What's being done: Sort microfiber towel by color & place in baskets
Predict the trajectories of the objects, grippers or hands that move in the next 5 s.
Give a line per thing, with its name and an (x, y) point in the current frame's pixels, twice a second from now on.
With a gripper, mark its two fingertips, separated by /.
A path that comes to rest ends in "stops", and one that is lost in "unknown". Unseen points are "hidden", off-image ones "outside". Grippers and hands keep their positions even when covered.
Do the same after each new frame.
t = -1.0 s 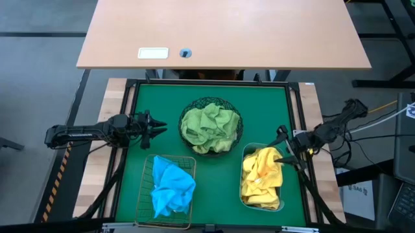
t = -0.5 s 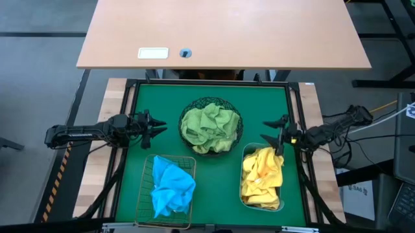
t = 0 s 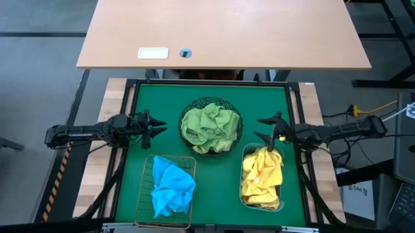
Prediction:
robot's right gripper: (253, 132)/(257, 120) (255, 145)/(255, 133) (255, 144)/(255, 132) (255, 143)/(255, 131) (258, 140)/(259, 127) (262, 137)/(262, 125) (262, 138)/(262, 125) (262, 137)/(262, 125) (262, 137)/(262, 125) (264, 136)/(263, 123) (259, 141)/(259, 128)

